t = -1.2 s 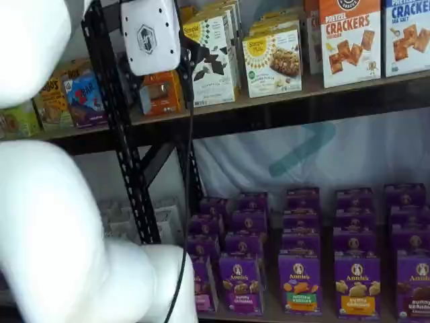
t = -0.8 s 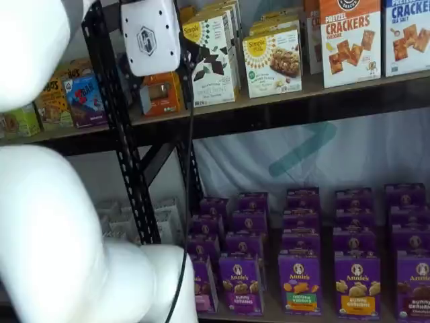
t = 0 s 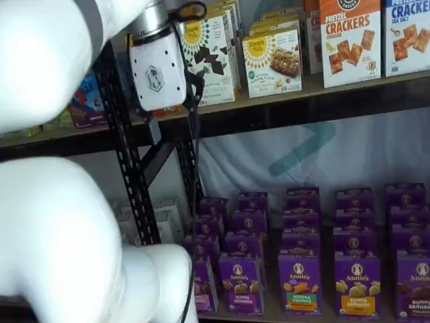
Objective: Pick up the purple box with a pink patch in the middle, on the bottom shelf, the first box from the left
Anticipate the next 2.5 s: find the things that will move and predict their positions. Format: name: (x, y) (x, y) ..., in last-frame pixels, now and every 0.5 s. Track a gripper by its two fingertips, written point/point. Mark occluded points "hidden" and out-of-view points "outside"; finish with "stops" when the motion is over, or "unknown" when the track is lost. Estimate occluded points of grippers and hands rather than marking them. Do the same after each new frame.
gripper: (158, 138)/(194, 133) (165, 170)/(199, 167) (167, 199)/(200, 198) (175, 230)/(205, 230) (178, 264)/(207, 264) (178, 276)/(205, 278)

